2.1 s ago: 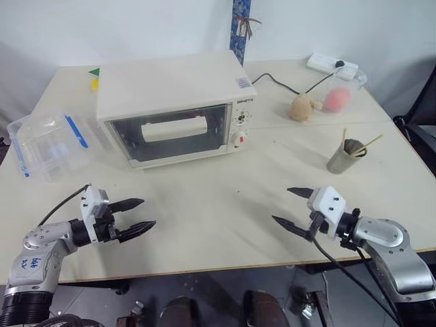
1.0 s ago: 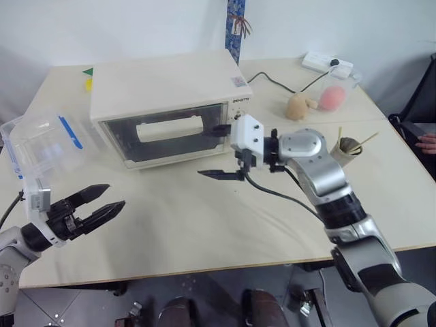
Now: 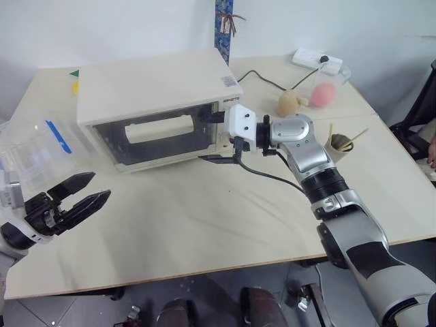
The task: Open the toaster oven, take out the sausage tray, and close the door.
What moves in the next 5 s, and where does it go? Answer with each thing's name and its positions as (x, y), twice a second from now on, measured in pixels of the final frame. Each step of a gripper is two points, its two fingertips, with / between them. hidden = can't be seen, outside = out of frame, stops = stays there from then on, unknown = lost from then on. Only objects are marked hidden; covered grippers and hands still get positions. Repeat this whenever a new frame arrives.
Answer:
glass oven door with white handle: (157, 136) (157, 136) (155, 138) (154, 142) (155, 152) (158, 157) (164, 165) (170, 175) (181, 178) (193, 182) (196, 184)
metal baking tray: hidden hidden hidden (151, 124) (150, 125) (152, 125) (155, 124) (160, 123) (174, 121) (187, 119) (190, 119)
red sausage: hidden hidden hidden (146, 131) (146, 131) (148, 131) (151, 131) (157, 130) (170, 128) (183, 126) (185, 125)
red sausage: hidden hidden hidden (172, 114) (172, 115) (174, 115) (177, 115) (183, 114) (195, 114) (208, 113) (210, 112)
left gripper: (95, 173)/(111, 191) (77, 159)/(96, 175) (70, 154)/(90, 169) (71, 154)/(91, 168) (54, 146)/(65, 155) (79, 151)/(82, 154) (113, 157)/(115, 162) (125, 170)/(129, 172) (132, 180)/(136, 183) (140, 191)/(143, 193) (147, 195)/(150, 198)
right gripper: (198, 119)/(198, 157) (198, 130)/(198, 167) (197, 138)/(198, 176) (187, 129)/(187, 175) (188, 151)/(191, 193) (190, 160)/(192, 201) (204, 173)/(204, 213) (238, 196)/(240, 229) (250, 179)/(245, 210) (262, 162)/(250, 191) (259, 156)/(246, 185)

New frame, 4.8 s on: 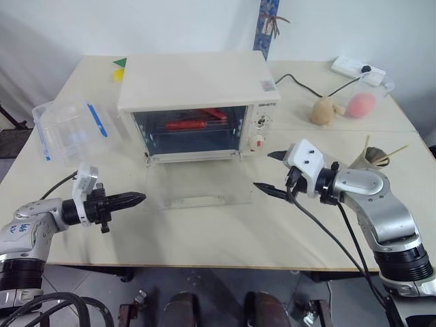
glass oven door with white handle: (197, 184) (195, 185) (190, 185) (189, 186) (187, 187) stops
metal baking tray: (191, 119) (189, 119) (183, 119) (180, 120) (178, 120) stops
red sausage: (186, 125) (183, 125) (178, 125) (175, 126) (173, 126) stops
red sausage: (211, 112) (208, 112) (203, 112) (200, 112) (197, 112) stops
left gripper: (144, 194)/(146, 197) (152, 196)/(155, 199) (144, 181)/(147, 183) (140, 177)/(150, 184) (137, 172)/(153, 184) (138, 169)/(155, 182) (145, 152)/(160, 167) (149, 146)/(163, 161) (151, 146)/(163, 161) (152, 142)/(164, 157) (153, 135)/(165, 149)
right gripper: (267, 155)/(253, 183) (248, 158)/(236, 189) (213, 148)/(200, 174) (205, 136)/(196, 160) (198, 125)/(191, 147) (199, 122)/(188, 144) (194, 124)/(187, 140) (190, 126)/(188, 135) (189, 125)/(188, 131) stops

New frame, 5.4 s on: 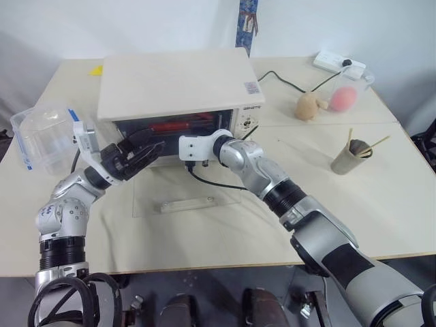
metal baking tray: (175, 120) (174, 121) (174, 128) (177, 134) (178, 137) (180, 141) (185, 144) (187, 151) (185, 157) (184, 167) (183, 179)
red sausage: (170, 126) (169, 128) (170, 137) (173, 145) (174, 149) (175, 154) (179, 158) (181, 164) (182, 175) (184, 189) (186, 200)
red sausage: (196, 113) (195, 114) (195, 121) (198, 128) (200, 131) (203, 135) (207, 138) (208, 143) (205, 158) (204, 174) (206, 183)
left gripper: (153, 129)/(165, 142) (151, 121)/(163, 133) (151, 117)/(163, 130) (152, 119)/(165, 131) (151, 124)/(163, 136) (147, 132)/(158, 144) (135, 140)/(147, 153) (124, 148)/(137, 157) (127, 162)/(140, 168) (140, 174)/(148, 178) (157, 182)/(157, 185)
right gripper: (189, 128)/(188, 132) (189, 130)/(188, 134) (190, 138)/(190, 142) (193, 146)/(193, 150) (195, 151)/(195, 155) (197, 155)/(197, 158) (202, 159)/(202, 163) (205, 165)/(205, 168) (208, 171)/(208, 175) (211, 181)/(211, 184) (213, 190)/(213, 193)

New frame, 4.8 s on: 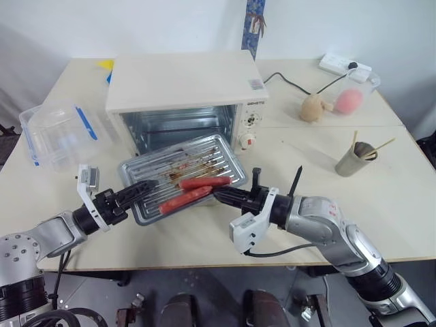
glass oven door with white handle: (189, 187) (190, 186) (190, 186) (190, 186) (190, 186) (190, 186) (193, 185) (195, 185) (194, 185) (189, 168) (184, 142)
metal baking tray: (183, 177) (185, 181) (185, 186) (185, 192) (181, 194) (170, 191) (143, 199) (118, 209) (84, 211) (66, 212) (96, 215)
red sausage: (185, 200) (187, 202) (189, 206) (190, 210) (189, 210) (181, 207) (163, 213) (146, 220) (116, 219) (98, 221) (121, 227)
red sausage: (205, 183) (206, 185) (207, 188) (207, 192) (204, 192) (194, 187) (172, 191) (149, 196) (119, 194) (101, 196) (132, 201)
left gripper: (155, 181)/(157, 185) (159, 183)/(157, 186) (162, 189)/(160, 192) (165, 195)/(163, 198) (164, 198)/(162, 201) (154, 198)/(153, 202) (131, 209)/(130, 213) (108, 224)/(109, 229) (75, 227)/(76, 232) (53, 229)/(54, 234) (80, 225)/(80, 230)
right gripper: (213, 189)/(213, 193) (214, 191)/(214, 194) (214, 190)/(217, 202) (214, 189)/(221, 211) (223, 188)/(229, 218) (253, 176)/(249, 211) (259, 185)/(257, 202) (249, 194)/(250, 196) (240, 194)/(240, 196) (231, 177)/(231, 179) (225, 138)/(226, 141)

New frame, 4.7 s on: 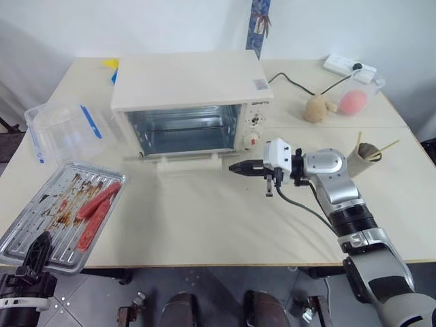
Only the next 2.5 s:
glass oven door with white handle: (187, 159) (183, 131) (182, 131) (183, 131) (186, 130) (187, 129)
metal baking tray: (63, 215) (118, 215) (166, 204) (201, 199) (210, 201) (217, 202)
red sausage: (94, 225) (139, 229) (180, 220) (212, 218) (225, 220) (236, 221)
red sausage: (99, 200) (155, 202) (202, 204) (235, 207) (244, 211) (251, 215)
left gripper: (48, 232)/(49, 236) (101, 221)/(101, 225) (146, 202)/(144, 205) (179, 191)/(177, 194) (190, 190)/(187, 193) (199, 187)/(193, 191)
right gripper: (229, 167)/(229, 170) (223, 119)/(223, 122) (245, 156)/(246, 170) (271, 183)/(270, 211) (284, 181)/(280, 212) (294, 179)/(288, 213)

